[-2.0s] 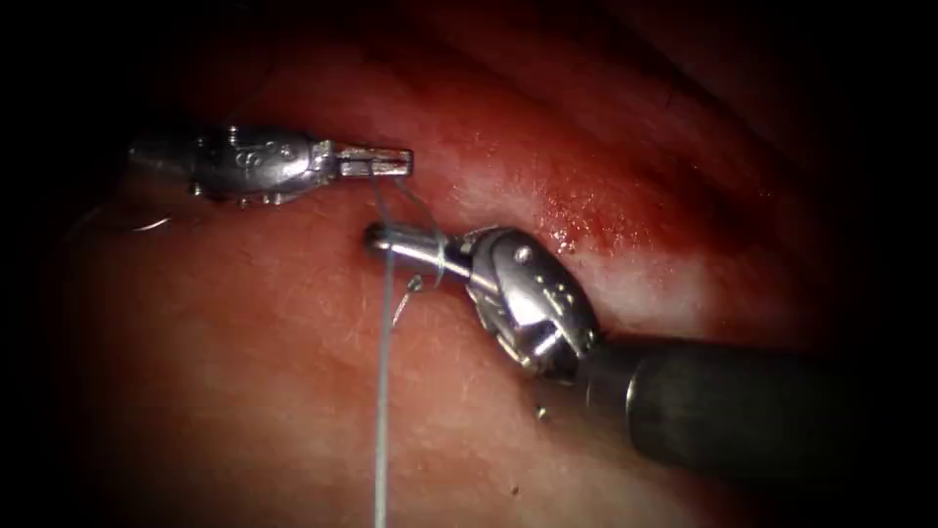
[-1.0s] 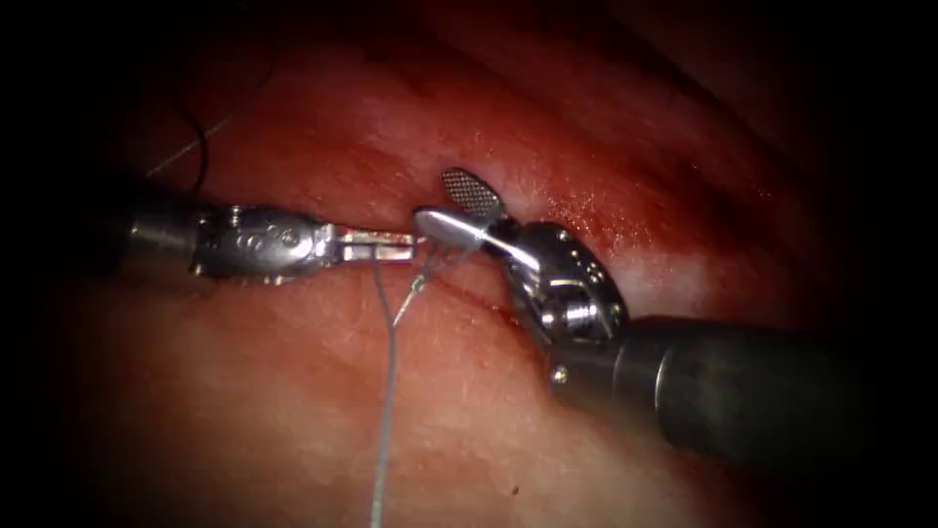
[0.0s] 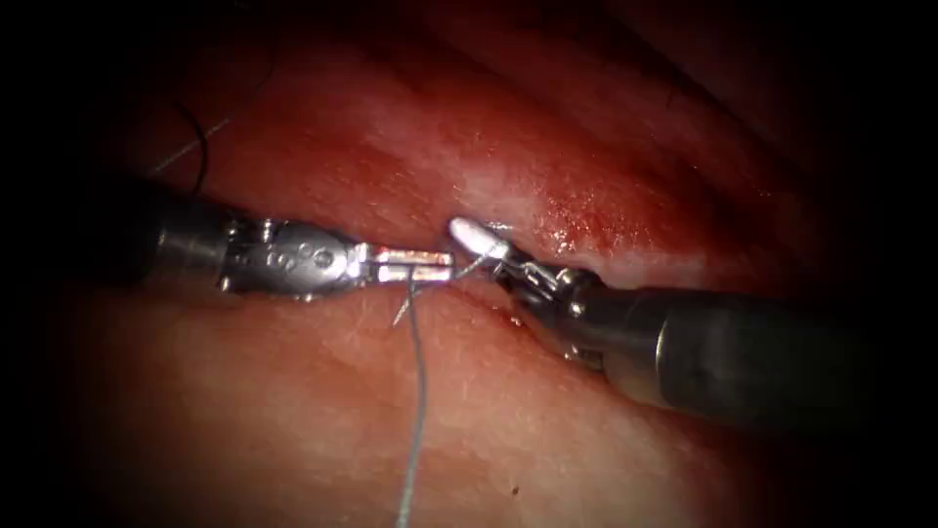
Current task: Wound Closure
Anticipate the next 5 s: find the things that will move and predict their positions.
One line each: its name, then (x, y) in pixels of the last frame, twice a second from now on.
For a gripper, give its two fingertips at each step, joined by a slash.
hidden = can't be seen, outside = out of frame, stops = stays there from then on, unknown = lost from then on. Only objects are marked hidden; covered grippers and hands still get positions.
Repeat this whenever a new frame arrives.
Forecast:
long suture thread: (421, 359) (428, 359) (414, 362) (405, 366) (371, 346) (358, 312) (381, 272) (396, 229) (429, 220) (462, 227) (491, 232)
short piece of suture thread: (476, 235) (476, 235) (471, 235) (465, 226) (458, 215) (441, 233) (427, 266) (417, 299) (404, 304) (399, 311) (393, 321)
left gripper: (451, 260)/(450, 276) (450, 263)/(448, 279) (442, 277)/(440, 293) (435, 285)/(433, 301) (400, 258)/(398, 273) (375, 182)/(375, 196) (380, 89)/(380, 104) (385, 15)/(385, 28) outside outside outside
right gripper: (450, 223)/(459, 226) (460, 221)/(459, 233) (446, 208)/(445, 219) (432, 210)/(432, 219) (421, 208)/(421, 217) (397, 235)/(400, 232) (390, 275)/(395, 265) (384, 305)/(390, 294) (378, 312)/(384, 302) (375, 320)/(383, 308) (368, 329)/(375, 315)

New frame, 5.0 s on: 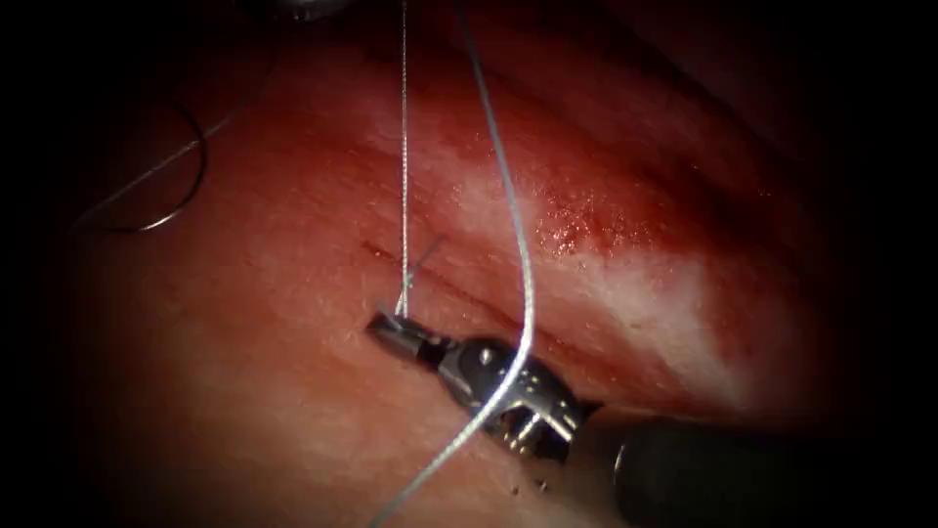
long suture thread: (491, 232) (495, 235) (479, 230) (428, 221) (341, 211) (279, 208) (240, 205) (239, 205) (230, 211) (271, 269) (325, 340)
short piece of suture thread: (393, 321) (390, 327) (395, 337) (397, 343) (395, 345) (394, 349) stops
left gripper: outside outside outside outside outside outside (358, 0)/(361, 4) (363, 0)/(366, 6) (358, 7)/(359, 20) (295, 80)/(293, 91) (218, 169)/(213, 176)
right gripper: (368, 329)/(375, 315) (361, 334)/(368, 320) (365, 358)/(395, 311) (380, 349)/(426, 285) (385, 304)/(435, 246) (356, 282)/(404, 228) (328, 264)/(374, 212) (314, 257)/(357, 204) (334, 227)/(348, 208) (483, 235)/(504, 206) (661, 254)/(701, 202)

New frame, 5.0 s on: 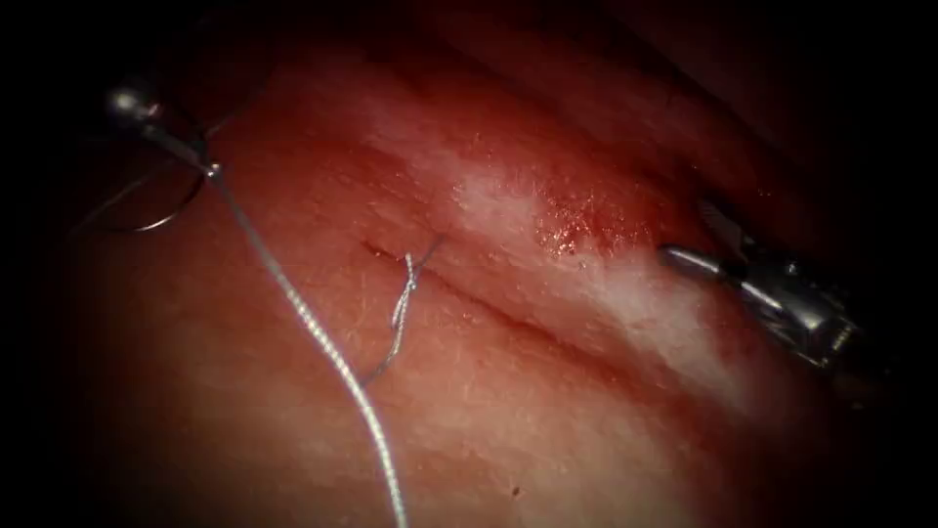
long suture thread: (325, 340) (305, 387) (284, 434) (264, 481) (293, 367) (290, 364) (280, 337) (279, 321) (284, 314) (289, 310) (293, 309)
left gripper: (218, 169)/(213, 176) (210, 215)/(195, 257) (201, 261)/(177, 338) (192, 307)/(160, 419) (120, 299)/(88, 411) (331, 308)/(342, 428) (361, 335)/(376, 413) (366, 340)/(386, 418) (356, 331)/(379, 437) (362, 336)/(383, 435) (379, 351)/(395, 420)
right gripper: (661, 254)/(701, 202) (645, 265)/(687, 211) (630, 275)/(674, 220) (614, 286)/(661, 229) (601, 292)/(649, 232) (580, 304)/(627, 243) (567, 308)/(612, 246) (559, 311)/(603, 248) (554, 314)/(598, 250) (550, 316)/(595, 252) (546, 317)/(592, 253)

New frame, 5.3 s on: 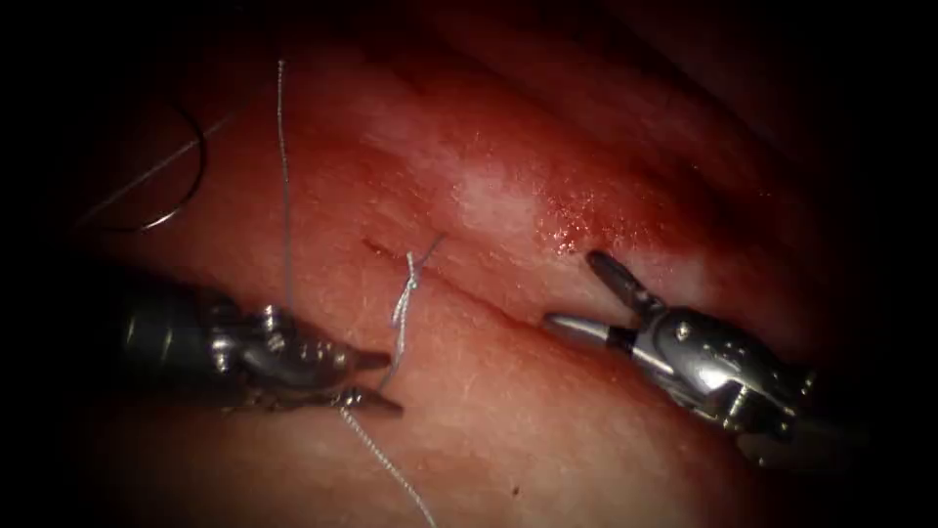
short piece of suture thread: (399, 355) (397, 344) (385, 318) (376, 304) (373, 309) (301, 312) (182, 314) (174, 279) stops
left gripper: (390, 359)/(402, 411) (379, 353)/(380, 363) (363, 313)/(365, 325) (363, 301)/(365, 315) (367, 309)/(368, 323) (300, 310)/(300, 323) (183, 307)/(183, 317) (166, 277)/(166, 287) (172, 232)/(177, 263) (179, 186)/(189, 238) (188, 192)/(195, 237)
right gripper: (544, 318)/(591, 254) (532, 326)/(574, 260) (465, 346)/(498, 272) (373, 350)/(396, 269) (329, 326)/(349, 243) (338, 313)/(362, 230) (381, 307)/(416, 226) stops

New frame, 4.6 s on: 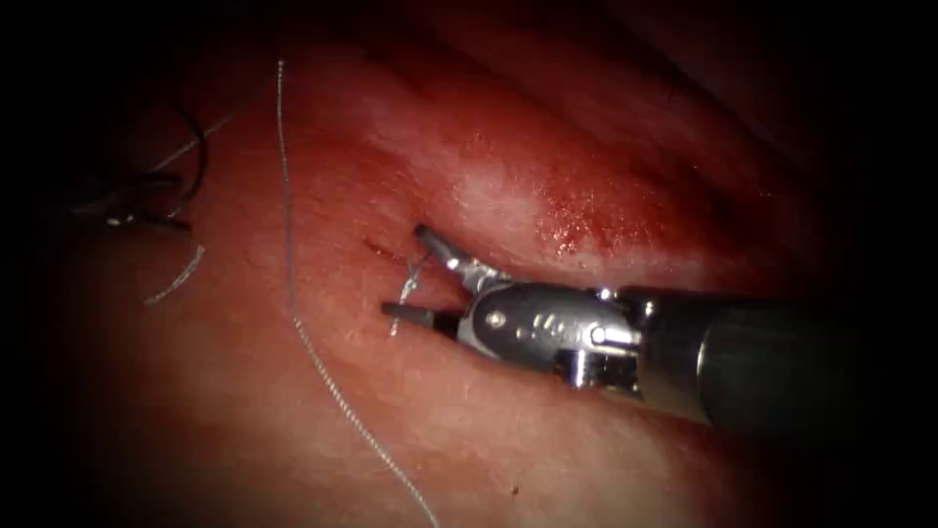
curved suture needle: (179, 185) (179, 185) (177, 177) (220, 147) (305, 129) (416, 164) (479, 214) (496, 242) (491, 255) stops
long suture thread: (296, 308) (296, 308) (296, 308) (308, 258) (323, 222) (363, 208) (410, 200) (435, 206) (434, 211) stops
left gripper: (182, 177)/(191, 227) (189, 195)/(196, 239) (171, 198)/(180, 239) (208, 173)/(215, 199) (293, 159)/(300, 176) (403, 201)/(412, 221) (461, 255)/(471, 277) (480, 278)/(490, 300) (473, 286)/(484, 308) stops
right gripper: (383, 308)/(418, 227) (381, 308)/(418, 227) (381, 308)/(416, 229) (411, 296)/(451, 209) (482, 294)/(522, 205) (539, 295)/(578, 210) (546, 281)/(587, 199) (533, 262)/(579, 186) (507, 235)/(539, 191) (488, 227)/(530, 192) (479, 221)/(520, 191)

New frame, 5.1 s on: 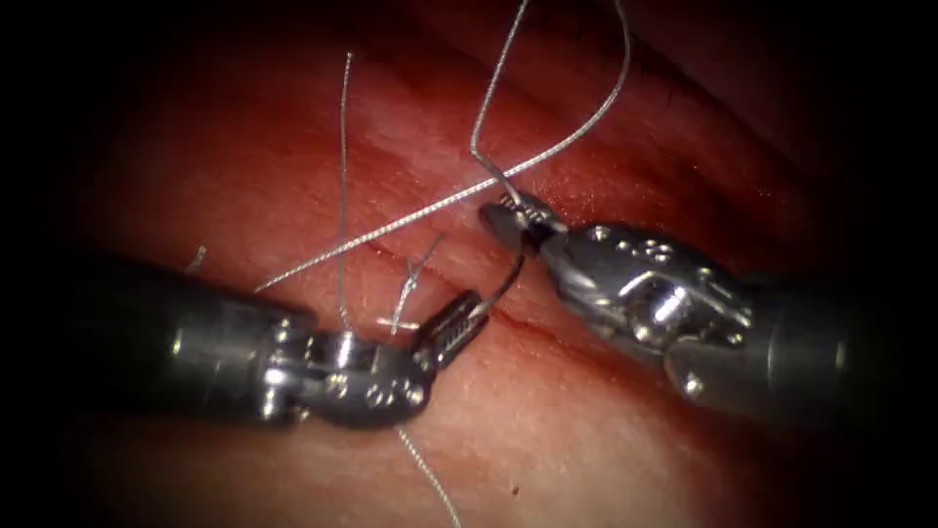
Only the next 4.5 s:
curved suture needle: (487, 261) (547, 276) (570, 297) (549, 317) (517, 331) (495, 334) (482, 335) (498, 318) (497, 324) (500, 327)
long suture thread: (425, 213) (441, 202) (451, 195) (445, 197) (431, 204) (426, 213) (421, 222) stops
left gripper: (473, 295)/(484, 317) (446, 275)/(483, 381) (455, 274)/(482, 403) (484, 292)/(497, 404) (508, 313)/(517, 403) (510, 331)/(515, 380) (515, 342)/(516, 356) (528, 312)/(526, 326) (531, 319)/(528, 332) (535, 323)/(532, 337)
right gripper: (482, 213)/(509, 194) (537, 212)/(555, 193) (554, 228)/(565, 204) (527, 254)/(535, 223) (490, 275)/(497, 242) (472, 288)/(477, 254) (453, 303)/(474, 245) (440, 299)/(495, 199) (460, 277)/(486, 226) (471, 270)/(486, 238)

